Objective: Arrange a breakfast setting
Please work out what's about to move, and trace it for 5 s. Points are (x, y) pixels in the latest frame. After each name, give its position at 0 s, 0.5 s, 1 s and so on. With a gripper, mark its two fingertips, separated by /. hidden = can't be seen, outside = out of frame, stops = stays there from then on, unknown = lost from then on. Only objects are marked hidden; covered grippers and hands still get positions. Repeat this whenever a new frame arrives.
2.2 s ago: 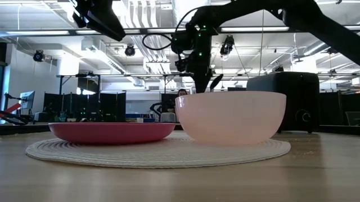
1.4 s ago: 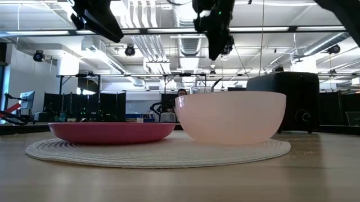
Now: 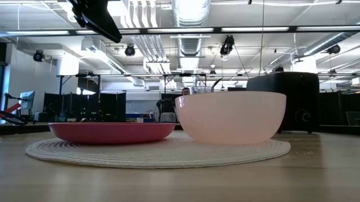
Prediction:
pink faceted cup: hidden hidden hidden hidden hidden hidden hidden (345, 20) (301, 26) (256, 40) (229, 57)
robot's left gripper: (119, 41)/(120, 39) (117, 45)/(118, 43) (117, 46)/(117, 44) (115, 49)/(116, 47) (115, 50)/(115, 48) (115, 50)/(115, 48) (115, 50)/(115, 48) (115, 50)/(115, 48) (113, 51)/(113, 49) stops
robot's right gripper: outside outside outside outside outside outside outside outside outside (244, 21)/(244, 21) (214, 37)/(214, 37)

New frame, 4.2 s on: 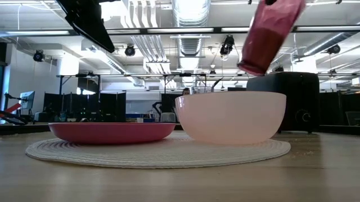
pink faceted cup: (272, 30) (245, 47) (218, 64) (201, 83) (199, 99) (198, 99) (198, 99) (198, 97) (199, 98) stops
robot's right gripper: (266, 8)/(266, 8) (232, 29)/(232, 29) (208, 43)/(208, 43) (205, 67)/(205, 67) (205, 80)/(205, 80) (202, 83)/(202, 83) (201, 82)/(201, 82) (202, 69)/(202, 69) (202, 77)/(202, 78) (202, 81)/(202, 82) (203, 81)/(202, 82)

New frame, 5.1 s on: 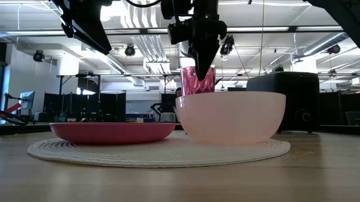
robot's left gripper: (107, 53)/(109, 50) (107, 53)/(109, 50) (107, 53)/(109, 50) (107, 53)/(109, 50) (107, 53)/(109, 50) (105, 51)/(106, 47) (89, 21)/(86, 10) outside outside outside outside
robot's right gripper: (205, 79)/(203, 81) (212, 44)/(211, 48) (235, 47)/(235, 52) (246, 32)/(244, 41) (265, 54)/(259, 61) (270, 66)/(265, 74) stops

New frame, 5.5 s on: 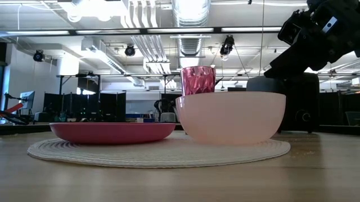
Pumpkin O's cereal box: hidden hidden hidden hidden hidden hidden hidden (4, 65) (44, 69) (82, 76) (99, 78)
robot's left gripper: outside outside outside outside outside outside outside (4, 22)/(4, 22) (67, 41)/(67, 41) (102, 47)/(102, 47) (113, 44)/(113, 44)

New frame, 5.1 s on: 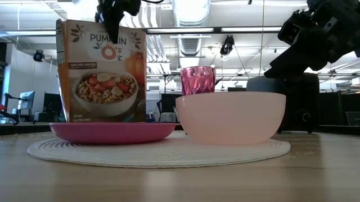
Pumpkin O's cereal box: (102, 78) (106, 80) (106, 79) (106, 81) (106, 81) (106, 81) (109, 81) (112, 82) (115, 82) stops
robot's left gripper: (113, 44)/(113, 44) (117, 43)/(117, 43) (120, 8)/(121, 4) (84, 8)/(87, 4) (57, 34)/(60, 31) (43, 55)/(50, 54) (57, 56)/(67, 57) (66, 63)/(78, 66) (81, 69)/(93, 68) (65, 64)/(77, 65) (73, 63)/(84, 66)

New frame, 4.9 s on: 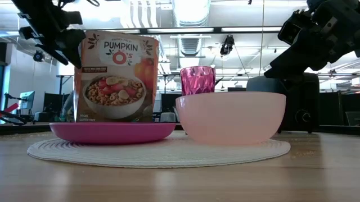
Pumpkin O's cereal box: (115, 82) (123, 83) (123, 83) (123, 83) (123, 83) (126, 83) (136, 82) (135, 81) (136, 81) (136, 77) (136, 74)
robot's left gripper: (69, 64)/(80, 67) (85, 63)/(95, 64) (83, 67)/(95, 66) (76, 70)/(88, 71) (77, 73)/(92, 77) (87, 76)/(102, 79) (101, 79)/(114, 76) (106, 79)/(116, 75) (113, 84)/(125, 86) (117, 88)/(124, 89) (120, 89)/(120, 89)

